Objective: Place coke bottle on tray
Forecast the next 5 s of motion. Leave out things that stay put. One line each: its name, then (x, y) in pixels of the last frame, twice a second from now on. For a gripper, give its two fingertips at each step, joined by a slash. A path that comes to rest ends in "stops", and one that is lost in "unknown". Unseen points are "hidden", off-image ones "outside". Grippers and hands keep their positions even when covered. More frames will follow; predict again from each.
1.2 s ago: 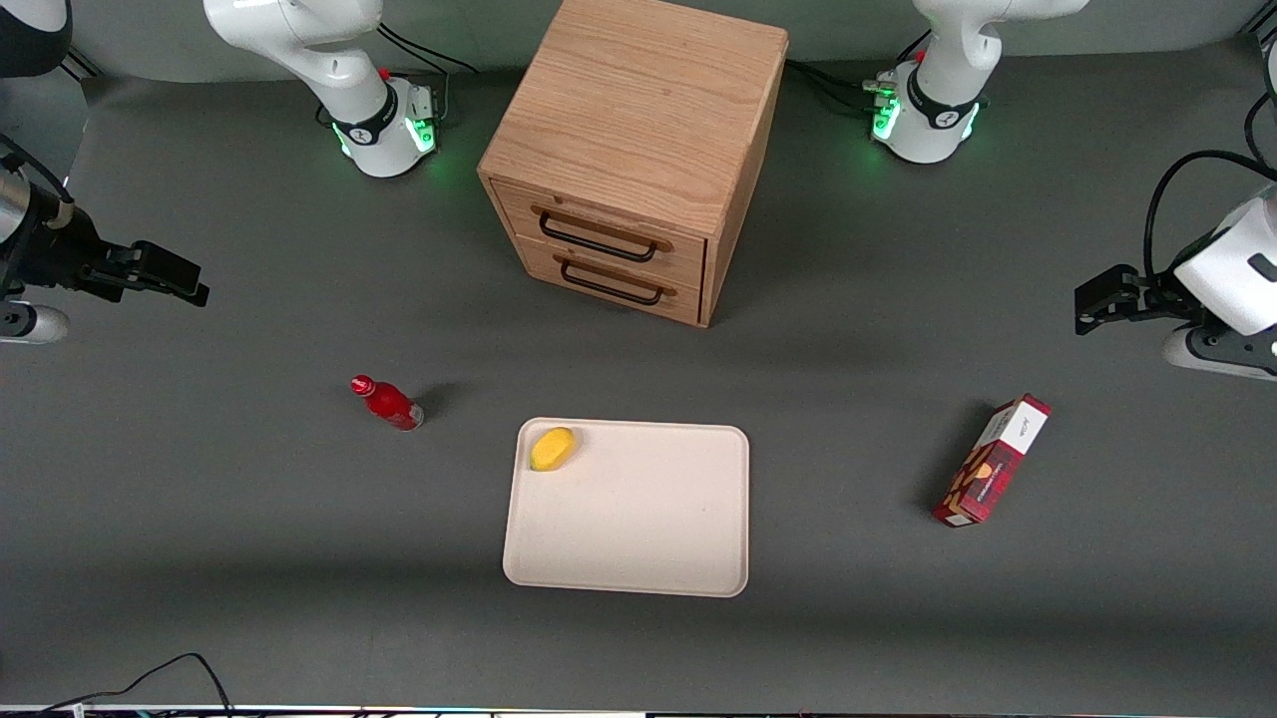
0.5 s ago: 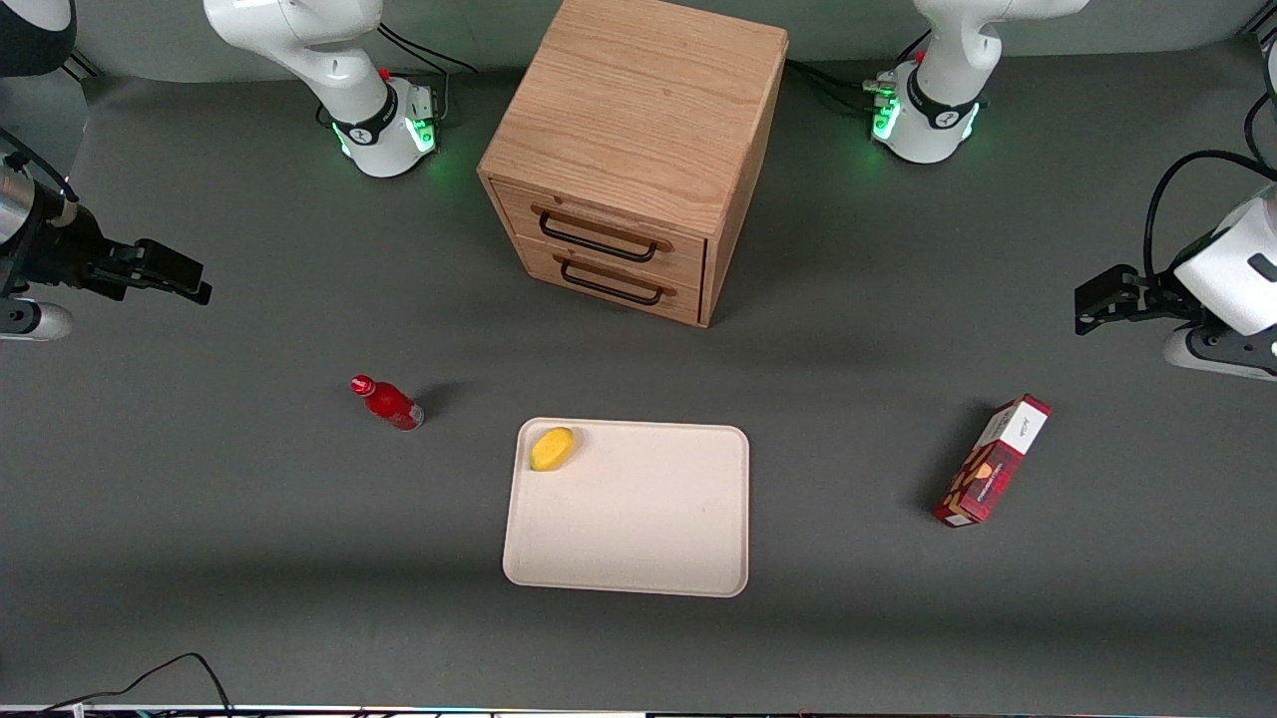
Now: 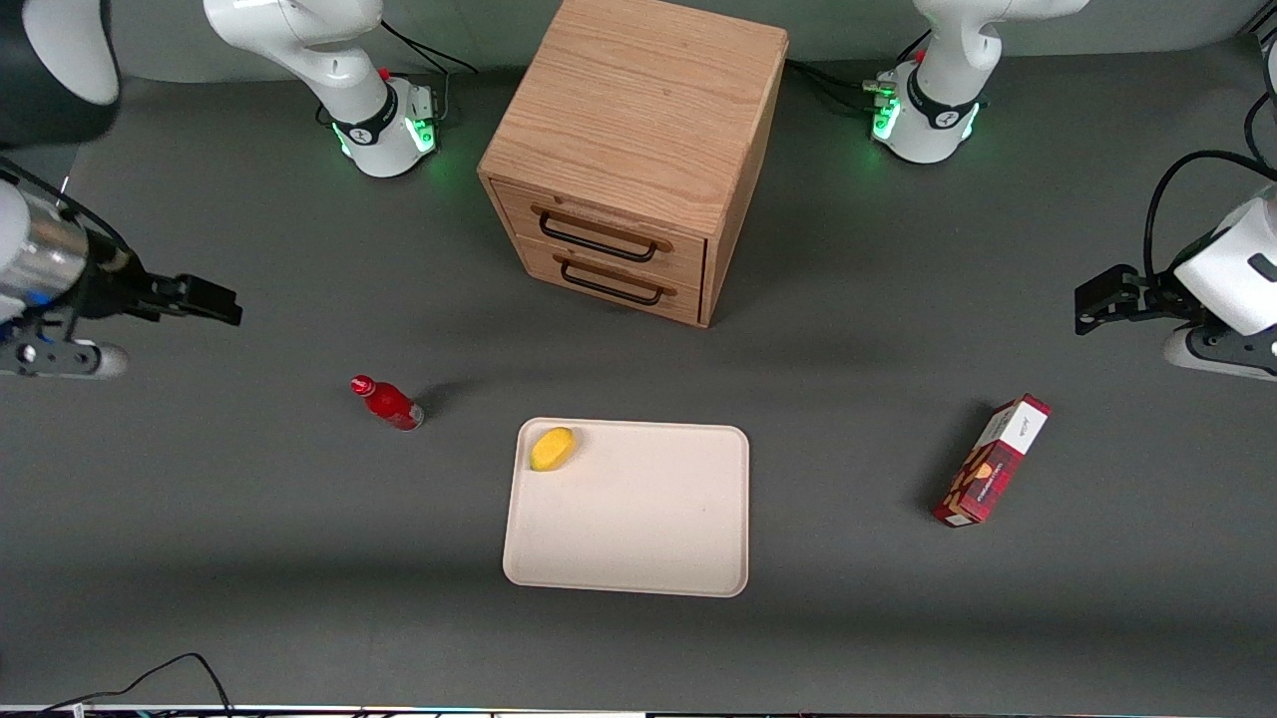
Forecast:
red coke bottle: (389, 403) (389, 403) (389, 403) (389, 403) (389, 403) (387, 403) (353, 394) (265, 356) (321, 391) (411, 443) (520, 512)
gripper: (164, 316)/(238, 319) (257, 377)/(322, 377) (322, 388)/(381, 385) (336, 385)/(390, 379) (350, 385)/(382, 382) (357, 385)/(376, 383) (321, 373)/(342, 371) (205, 318)/(231, 316) (211, 334)/(237, 332) (362, 418)/(385, 412) (489, 488)/(510, 477)

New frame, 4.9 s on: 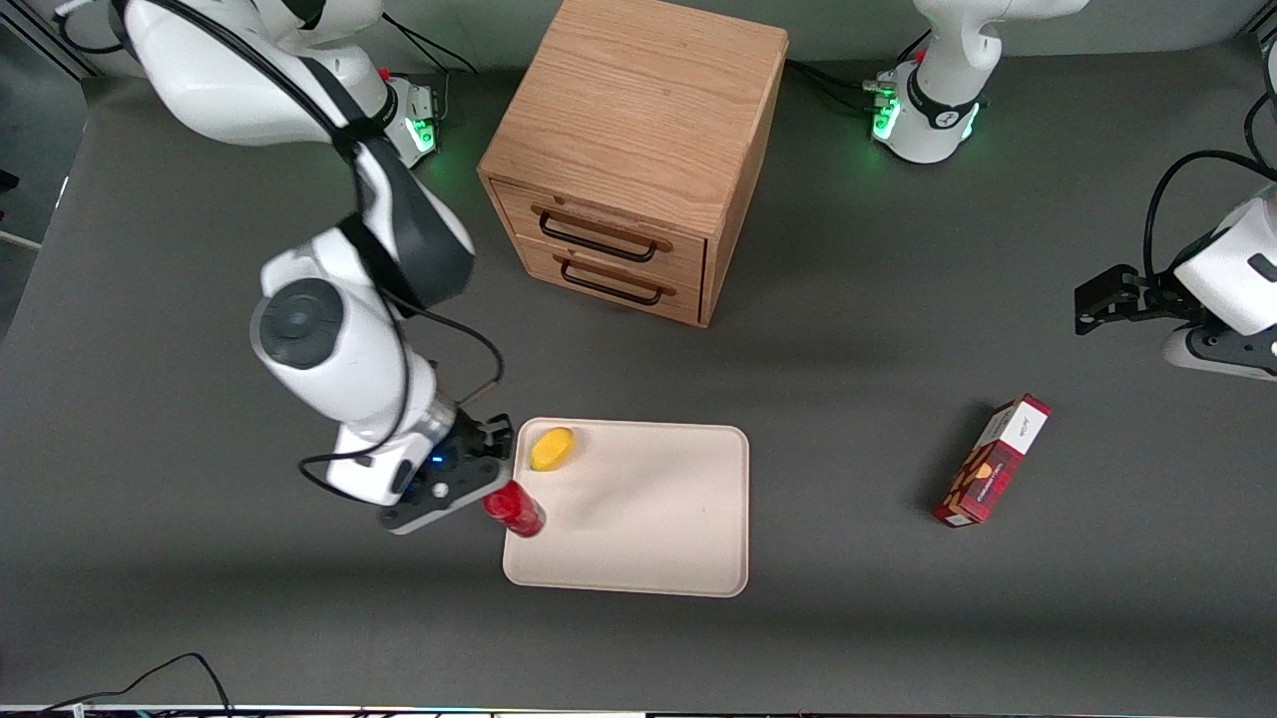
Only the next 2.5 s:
red coke bottle: (515, 509) (540, 526) stops
gripper: (474, 482)/(495, 472) (507, 505)/(527, 495) (514, 510)/(533, 501) (517, 511)/(537, 503) (496, 521)/(555, 500) (491, 523)/(554, 501)

